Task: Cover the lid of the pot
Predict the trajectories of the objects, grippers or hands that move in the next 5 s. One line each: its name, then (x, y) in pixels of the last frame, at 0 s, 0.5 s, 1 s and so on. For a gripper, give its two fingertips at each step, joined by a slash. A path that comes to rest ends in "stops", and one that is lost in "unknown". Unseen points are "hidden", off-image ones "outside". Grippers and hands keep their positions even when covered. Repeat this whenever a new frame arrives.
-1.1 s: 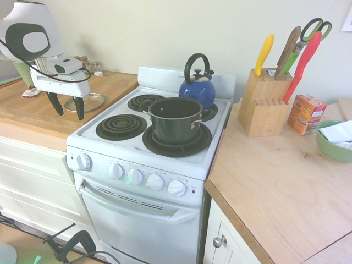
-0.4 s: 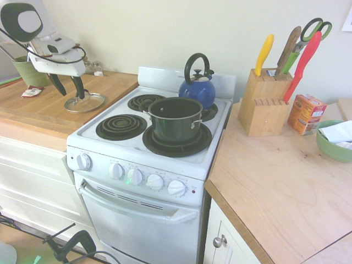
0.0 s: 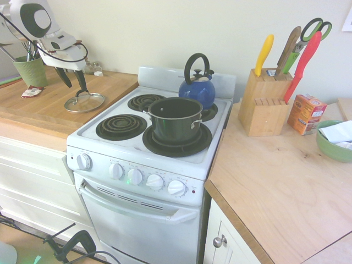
glass pot lid: (85, 102) (85, 102) (85, 102) (85, 102) (85, 97) (91, 74) (117, 53) (152, 71) (170, 92) (174, 102) (177, 105)
gripper: (84, 88)/(71, 85) (90, 98)/(78, 95) (90, 98)/(79, 95) (86, 97)/(81, 96) (84, 96)/(84, 96) (86, 65)/(86, 65) (119, 40)/(119, 40) (158, 59)/(158, 59) (172, 80)/(172, 80) (177, 93)/(177, 93) (177, 96)/(177, 96)

